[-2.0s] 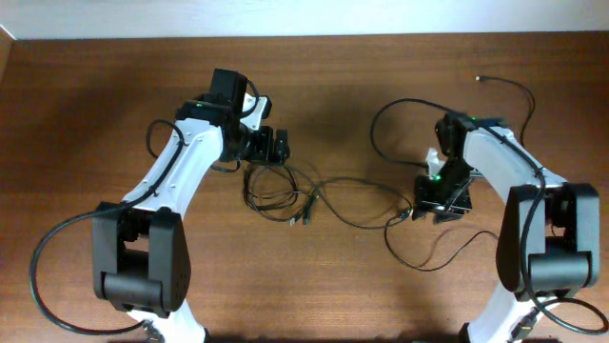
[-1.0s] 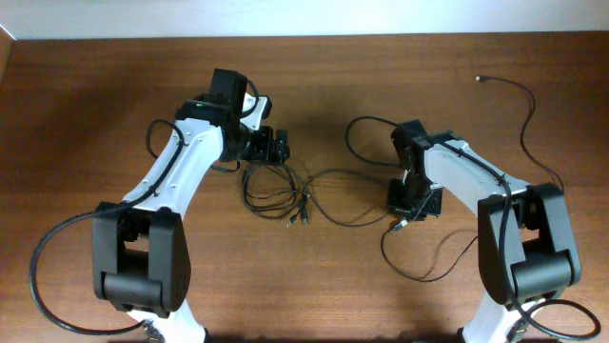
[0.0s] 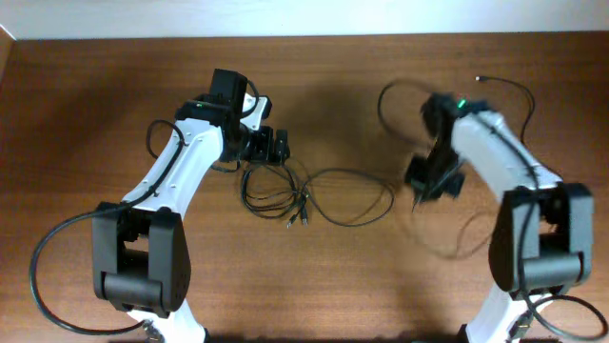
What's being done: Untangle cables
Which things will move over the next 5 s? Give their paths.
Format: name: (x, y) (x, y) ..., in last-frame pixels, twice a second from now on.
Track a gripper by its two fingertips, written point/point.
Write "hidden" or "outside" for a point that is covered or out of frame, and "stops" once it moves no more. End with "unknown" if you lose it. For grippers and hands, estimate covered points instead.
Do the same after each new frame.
long thin black cable: (501, 191) (516, 191) (531, 191) (541, 191) (542, 191) (537, 182) (531, 191) (533, 238) (532, 262) (527, 252) (506, 208)
robot's right gripper: (418, 201)/(419, 201) (559, 74)/(559, 74) (566, 197)/(567, 198) (546, 144)/(566, 160) (514, 91)/(551, 96) (515, 97)/(518, 97) (509, 111)/(509, 111) (546, 214)/(546, 214) (544, 280)/(544, 281) (540, 244)/(545, 255) (467, 138)/(476, 155)

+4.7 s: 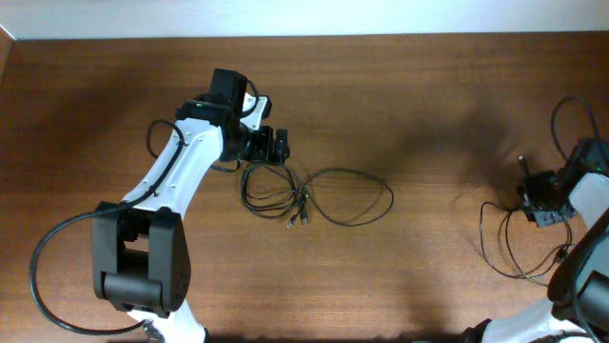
long thin black cable: (522, 239) (495, 187) (496, 179) (498, 163) stops
thick black cable: (321, 194) (321, 194) (321, 194) (321, 194) (321, 194) (321, 194) (321, 194) (321, 194) (319, 191) (315, 185) (312, 175)
small coiled black cable: (275, 191) (275, 191) (275, 191) (275, 191) (275, 191) (275, 191) (275, 191) (275, 191) (274, 190) (272, 187) (267, 181)
robot's left gripper: (249, 152)/(288, 153) (249, 152)/(288, 153) (249, 152)/(288, 153) (249, 152)/(288, 153) (249, 152)/(288, 153) (249, 152)/(288, 153) (249, 152)/(288, 153) (255, 151)/(273, 151) (240, 176)/(254, 174) (243, 184)/(243, 184) (237, 148)/(237, 148)
robot's right gripper: (520, 198)/(525, 211) (485, 107)/(503, 136) (508, 201)/(533, 227) (524, 157)/(549, 191) (530, 146)/(556, 182) (530, 146)/(556, 182) (470, 168)/(470, 169) (367, 188)/(370, 188) (316, 200)/(331, 197) (319, 199)/(335, 196) (301, 191)/(321, 187)

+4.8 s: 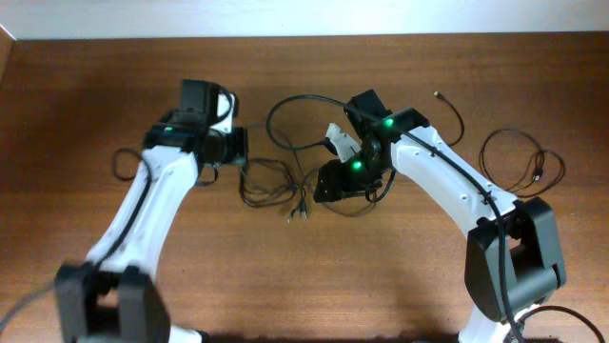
thick black cable: (313, 181) (324, 175) (327, 175) (332, 180) (338, 184) (341, 187) (341, 188) (341, 189) (344, 192) (351, 197) (356, 198)
robot's left gripper: (238, 151)/(238, 151) (262, 152)/(262, 152) (273, 154)/(273, 154) (277, 150)/(277, 150) (251, 155)/(264, 146) (247, 175)/(263, 166) (261, 186)/(269, 182) (263, 186)/(267, 184) (263, 185)/(268, 183) (263, 185)/(267, 184) (270, 194)/(276, 192)
robot's right gripper: (316, 199)/(336, 195) (291, 187)/(308, 182) (288, 182)/(304, 176) (299, 182)/(299, 182) (365, 197)/(365, 197) (332, 176)/(355, 174) (298, 171)/(317, 174) (308, 169)/(317, 172) (308, 174)/(321, 178) (313, 195)/(319, 196) (313, 204)/(326, 207)

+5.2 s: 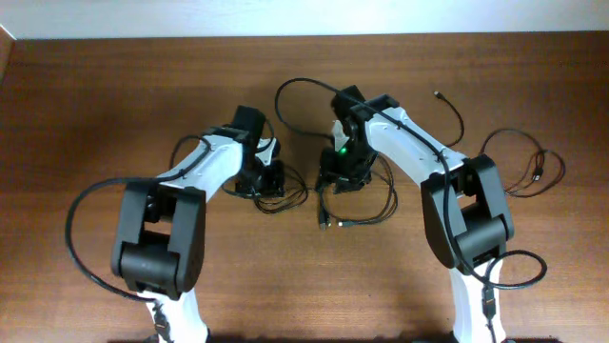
thick black cable: (359, 197) (361, 199) (373, 203) (373, 208) (366, 218) (364, 223) (362, 224) (364, 202) (393, 168) (442, 157) (477, 156)
robot's left gripper: (275, 195)/(282, 194) (268, 192)/(276, 190) (263, 190)/(272, 188) (262, 189)/(271, 187) (257, 188)/(268, 185) (253, 187)/(263, 184) stops
robot's right gripper: (318, 188)/(333, 191) (323, 188)/(335, 189) (351, 203)/(351, 203) (375, 203)/(375, 203) (334, 219)/(336, 218) (319, 226)/(328, 224) (316, 226)/(327, 223) (326, 231)/(326, 231) (386, 176)/(386, 176) (444, 96)/(444, 96) (520, 130)/(542, 139)

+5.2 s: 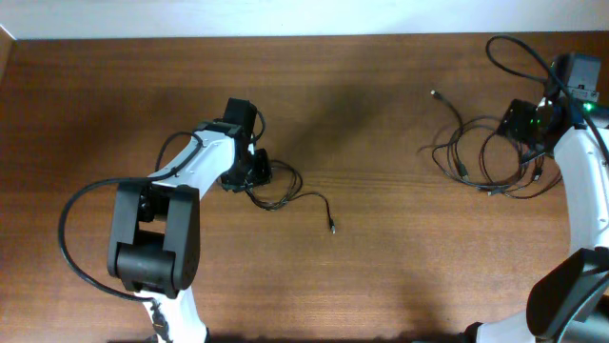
small coiled black cable: (281, 189) (276, 188) (274, 188) (274, 189) (274, 189) (287, 183) (296, 179) (299, 179) (300, 178) (301, 177) (304, 168)
robot's left gripper: (251, 187)/(264, 183) (245, 172)/(263, 168) (276, 166)/(288, 165) (284, 174)/(293, 174) (286, 179)/(286, 179) (306, 157)/(306, 157) (292, 171)/(306, 174) (284, 175)/(306, 195) (293, 179)/(317, 199) (319, 166)/(327, 170) (319, 157)/(319, 157)
robot's right gripper: (511, 126)/(552, 143) (442, 142)/(481, 156) (399, 157)/(438, 161) (398, 158)/(439, 162) (398, 158)/(439, 162) (380, 155)/(414, 162) (381, 155)/(415, 162) (422, 150)/(460, 164) (430, 152)/(471, 166) stops

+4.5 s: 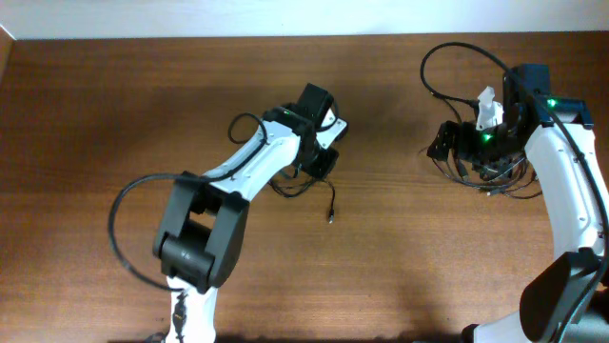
small coiled black cable: (301, 177) (303, 168) (301, 173) (303, 175) (303, 175) (303, 175) (303, 175) (303, 176) (301, 177) (285, 176) (286, 193)
robot's left gripper: (319, 164)/(328, 169) (320, 157)/(320, 157) (309, 176)/(310, 178) (298, 162)/(323, 183) (174, 136)/(219, 129) stops
robot's right gripper: (430, 152)/(471, 166) (430, 152)/(471, 166) (430, 152)/(471, 166) (430, 153)/(471, 166) (426, 138)/(465, 151) (322, 170)/(327, 162) (305, 170)/(319, 164) (324, 173)/(335, 173) (326, 175)/(326, 175) (300, 142)/(300, 142) (303, 182)/(308, 184)

